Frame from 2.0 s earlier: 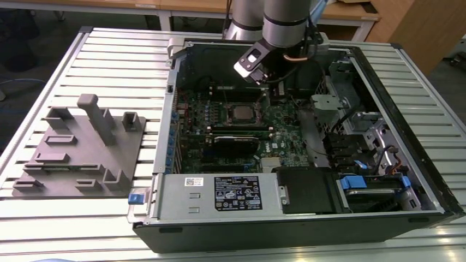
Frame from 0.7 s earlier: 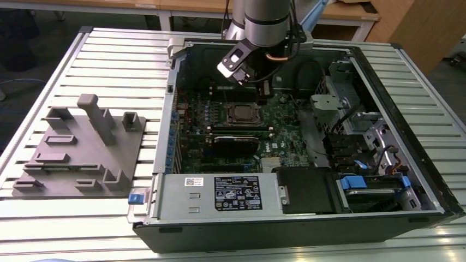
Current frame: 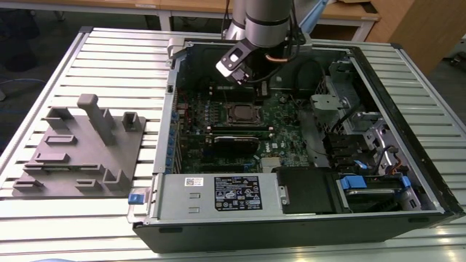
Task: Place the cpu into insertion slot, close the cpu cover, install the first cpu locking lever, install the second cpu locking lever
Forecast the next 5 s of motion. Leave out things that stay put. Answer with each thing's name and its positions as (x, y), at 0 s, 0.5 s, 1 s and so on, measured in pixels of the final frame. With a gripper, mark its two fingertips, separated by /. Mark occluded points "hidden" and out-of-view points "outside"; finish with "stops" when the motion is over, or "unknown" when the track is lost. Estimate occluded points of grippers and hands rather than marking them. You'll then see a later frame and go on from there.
gripper: (259, 106)/(259, 105) (254, 106)/(254, 106) (253, 106)/(253, 106) (250, 106)/(250, 106) (246, 107)/(246, 107) stops

